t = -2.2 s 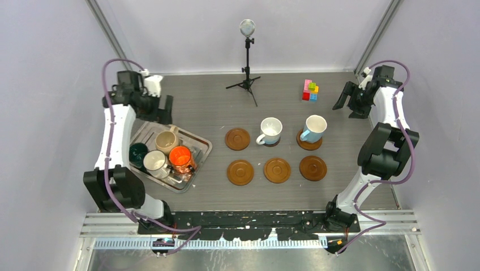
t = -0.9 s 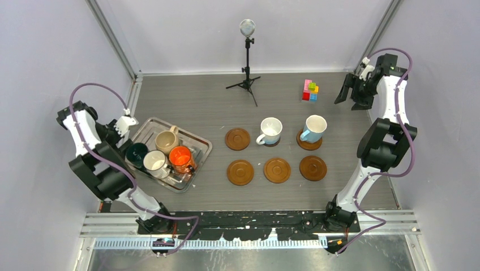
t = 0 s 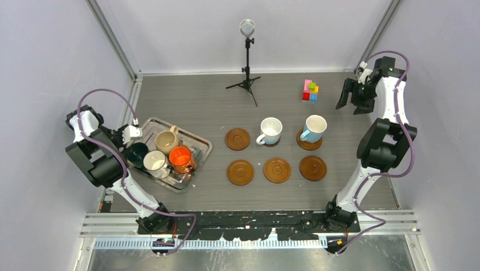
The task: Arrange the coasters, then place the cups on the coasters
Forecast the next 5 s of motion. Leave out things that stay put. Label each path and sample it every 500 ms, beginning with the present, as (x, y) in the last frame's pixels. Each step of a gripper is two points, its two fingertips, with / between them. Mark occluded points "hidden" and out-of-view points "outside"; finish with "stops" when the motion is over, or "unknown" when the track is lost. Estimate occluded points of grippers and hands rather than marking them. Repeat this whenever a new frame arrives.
dark green mug: (138, 154) (140, 153) (141, 151) (140, 150) (139, 149) (138, 136) (153, 104) (213, 114) (237, 130) (239, 134) (238, 134)
robot's left gripper: (126, 147)/(127, 162) (131, 156)/(133, 166) (132, 158)/(135, 163) (126, 159)/(128, 161) (129, 160)/(133, 163) (126, 153)/(128, 154) (144, 109)/(147, 110) (206, 134)/(209, 136) (227, 141)/(229, 143) (229, 144)/(231, 146) (227, 144)/(231, 147)

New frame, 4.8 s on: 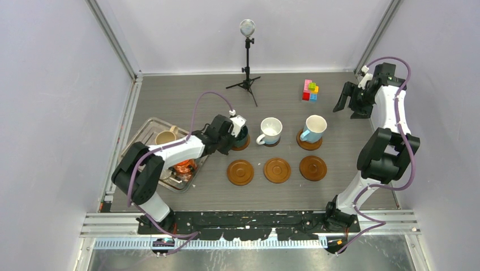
robot's left gripper: (228, 145)/(230, 147) (224, 141)/(234, 149) (190, 126)/(210, 135) (156, 118)/(177, 126) (161, 119)/(180, 128) (147, 122)/(167, 129) (127, 138)/(148, 141) (118, 143)/(137, 148) (137, 147)/(144, 155) (145, 148)/(151, 155) (152, 146)/(156, 152)

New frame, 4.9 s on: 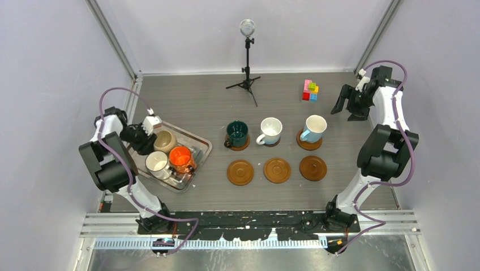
beige mug: (164, 141) (166, 137) (161, 105) (234, 94) (305, 142) (320, 155) (320, 161) (318, 165) stops
robot's left gripper: (150, 146)/(155, 152) (156, 148)/(157, 150) (151, 121)/(154, 122) (218, 102)/(220, 105) (288, 146)/(290, 150) (302, 160)/(304, 163) (304, 166)/(306, 169) (300, 173)/(303, 176) (301, 173)/(303, 176) (301, 172)/(305, 177) (302, 172)/(308, 179)
robot's right gripper: (332, 113)/(348, 119) (333, 114)/(348, 120) (334, 109)/(350, 115) (340, 104)/(356, 113) (347, 109)/(361, 120) (350, 109)/(362, 122) stops

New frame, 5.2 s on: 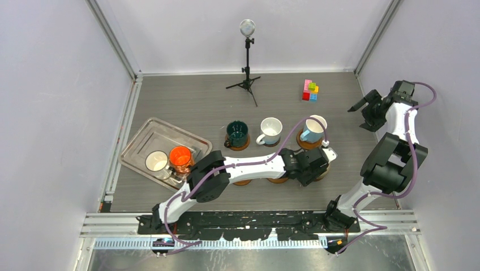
cream mug with black rim: (158, 164) (158, 164) (158, 164) (158, 164) (158, 164) (159, 161) (161, 142) (166, 135) (166, 135) (165, 132) (162, 127)
robot's left gripper: (304, 173)/(309, 180) (297, 167)/(308, 182) (244, 114)/(262, 128) (146, 132)/(168, 141) (137, 174)/(154, 182) (142, 168)/(155, 173) (138, 149)/(151, 153) (136, 137)/(154, 139) (152, 145)/(167, 147) (155, 147)/(165, 147) (158, 141)/(164, 141)
robot's right gripper: (349, 111)/(360, 125) (349, 111)/(360, 125) (350, 110)/(364, 122) (351, 112)/(366, 122) stops

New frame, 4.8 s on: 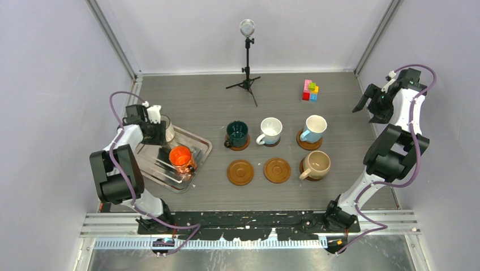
cream mug with black rim: (163, 130) (160, 124) (164, 104) (227, 105) (269, 148) (275, 158) (277, 161) stops
robot's left gripper: (157, 142)/(166, 143) (158, 140)/(161, 140) (156, 120)/(159, 121) (217, 116)/(219, 117) (255, 162)/(257, 165) (262, 171)/(265, 173) (265, 175)/(268, 176) (269, 176)/(271, 178) (269, 177)/(275, 180) (270, 177)/(279, 183) (252, 165)/(271, 179)
robot's right gripper: (354, 111)/(369, 121) (354, 112)/(369, 121) (356, 109)/(372, 118) (356, 112)/(373, 121) (359, 120)/(379, 129) (357, 120)/(376, 131) (356, 122)/(374, 134) (355, 124)/(373, 136) (355, 124)/(373, 136) (354, 126)/(374, 138) (354, 128)/(374, 139)

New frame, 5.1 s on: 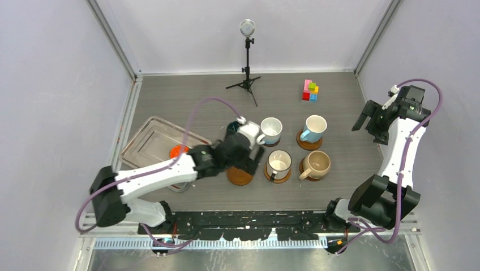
orange mug: (181, 158) (181, 158) (181, 158) (181, 158) (181, 158) (180, 154) (184, 150) (188, 142) (202, 144) (237, 168) (240, 168)
robot's left gripper: (237, 151)/(258, 162) (176, 148)/(201, 152) (168, 172)/(192, 169) (175, 173)/(198, 167) (171, 167)/(190, 163) (171, 160)/(185, 158) (177, 158)/(184, 158) (179, 156)/(182, 156) (198, 157)/(200, 158) (223, 177)/(225, 179) (226, 177)/(228, 179)

